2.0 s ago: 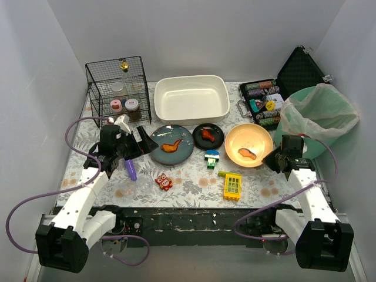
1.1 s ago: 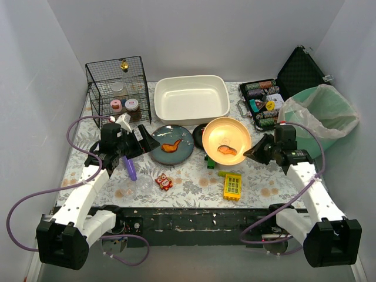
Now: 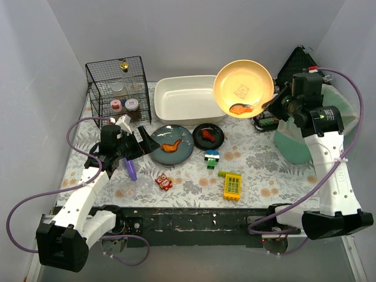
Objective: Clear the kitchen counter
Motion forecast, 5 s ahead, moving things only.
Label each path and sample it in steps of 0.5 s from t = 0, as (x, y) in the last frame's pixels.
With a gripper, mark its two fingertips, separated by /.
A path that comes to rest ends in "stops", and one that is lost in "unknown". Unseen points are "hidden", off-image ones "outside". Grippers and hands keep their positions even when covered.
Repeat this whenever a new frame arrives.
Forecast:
orange plate: (243, 89) (287, 87) (330, 94) (344, 99) (341, 95) (340, 81) (336, 73) (324, 63) (250, 74) (200, 82) (201, 88)
toy salmon piece: (241, 109) (277, 104) (313, 109) (328, 115) (326, 115) (324, 109) hidden hidden hidden hidden hidden
robot's right gripper: (265, 106)/(265, 106) (301, 108)/(301, 108) (335, 121)/(335, 121) (356, 125)/(356, 125) (350, 119)/(350, 119) (360, 103)/(360, 103) (358, 100)/(358, 100) (349, 79)/(349, 79) (253, 81)/(253, 81) (219, 87)/(219, 87) (219, 99)/(219, 99)

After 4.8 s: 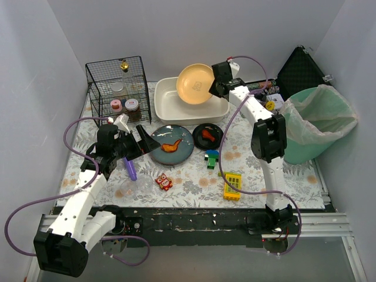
orange plate: (196, 84) (210, 94) (206, 101) stops
robot's right gripper: (216, 91)/(216, 91) (226, 102)/(226, 102) (223, 105)/(225, 107) (227, 91)/(235, 94) (238, 105)/(258, 109) (213, 137)/(229, 141) (186, 160)/(195, 164) (185, 160)/(192, 165) (182, 157)/(188, 162) (182, 151)/(182, 151) (189, 159)/(189, 159)

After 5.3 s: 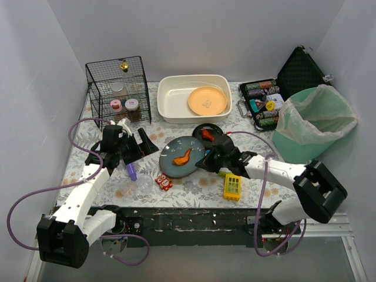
blue-grey plate: (182, 157) (189, 154) (189, 154) (183, 152) (183, 152) (183, 152) (184, 153) (186, 158) (199, 159) (211, 145) (221, 121)
orange toy chicken wing: (182, 159) (189, 156) (189, 157) (183, 154) (182, 154) (183, 154) (183, 155) (186, 160) (199, 162) (210, 146) (220, 124)
robot's left gripper: (144, 156)/(159, 149) (147, 152)/(161, 145) (157, 150)/(167, 144) (163, 150)/(166, 147) (166, 147)/(166, 147) (166, 148)/(166, 148) (167, 150)/(167, 150) (167, 154)/(171, 149) stops
robot's right gripper: (198, 164)/(198, 164) (209, 164)/(209, 164) (207, 165)/(207, 165) (202, 163)/(202, 163) (202, 163)/(202, 163) (199, 158)/(202, 161) (197, 157)/(200, 159) (201, 161)/(201, 162) (212, 164)/(213, 165) (225, 155)/(225, 156) (234, 129)/(235, 130)

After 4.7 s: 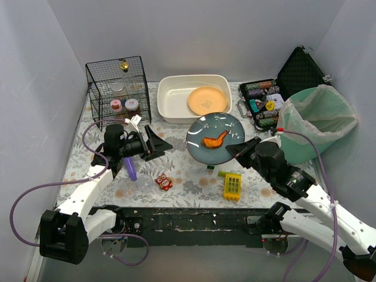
blue-grey plate: (215, 139) (225, 111) (250, 97) (285, 89) (307, 94) (328, 100) (341, 106) (348, 105) (354, 94) (332, 67) (267, 62)
orange toy chicken wing: (215, 140) (223, 114) (241, 102) (274, 91) (296, 95) (315, 100) (328, 108) (325, 109) hidden hidden hidden
robot's left gripper: (166, 153)/(173, 147) (166, 155)/(172, 149) (165, 156)/(172, 150) (164, 158)/(172, 152) (164, 161)/(172, 155) (164, 161)/(172, 155) (164, 161)/(172, 156) (165, 161)/(173, 155) (165, 160)/(173, 154) (164, 159)/(172, 153) (163, 158)/(172, 151)
robot's right gripper: (228, 146)/(229, 147) (239, 120)/(239, 121) (261, 108)/(261, 109) (292, 102)/(292, 103) (311, 106)/(311, 108) (330, 114)/(330, 116) (343, 120)/(344, 121) (352, 118)/(353, 120) (361, 109)/(362, 110) (339, 80)/(339, 81) (268, 73)/(269, 74)

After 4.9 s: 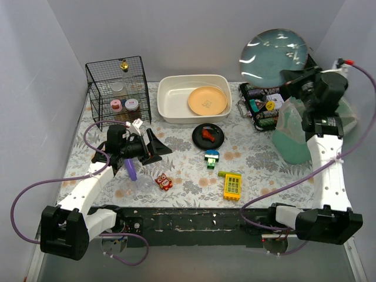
blue-grey plate: (274, 59) (227, 80) (210, 100) stops
robot's left gripper: (163, 158)/(172, 151) (162, 158)/(171, 151) (161, 159)/(170, 152) (160, 160)/(170, 153) (160, 160)/(169, 154) (159, 160)/(169, 153) (159, 160)/(169, 154) (159, 160)/(169, 154) (157, 161)/(168, 154) (153, 156)/(166, 149) (157, 157)/(170, 150)
robot's right gripper: (284, 71)/(285, 72) (230, 85)/(231, 86) (219, 103)/(220, 104) (216, 101)/(217, 102) (219, 102)/(220, 104) (217, 95)/(222, 103) (219, 96)/(226, 104) (222, 99)/(229, 105) (229, 96)/(237, 101) (232, 104)/(240, 108) (229, 154)/(237, 156)

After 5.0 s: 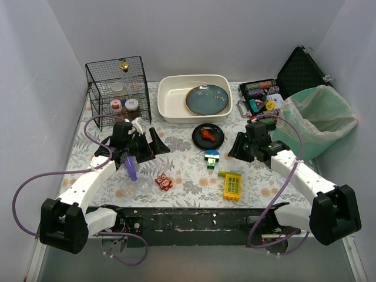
small black plate: (208, 137) (208, 137) (208, 137) (209, 136) (211, 132) (209, 121) (221, 100) (269, 85) (312, 88) (336, 101) (351, 105)
red toy drumstick: (207, 135) (207, 135) (207, 135) (208, 134) (210, 130) (208, 120) (221, 99) (268, 83) (312, 87) hidden hidden
robot's right gripper: (229, 154)/(237, 157) (223, 149)/(231, 155) (220, 142)/(226, 148) (221, 142)/(222, 143) (224, 136)/(224, 136) (223, 127)/(223, 127) (233, 108)/(233, 108) (280, 100)/(280, 100) (315, 108)/(315, 108) (338, 120)/(338, 120) (353, 124)/(353, 124)

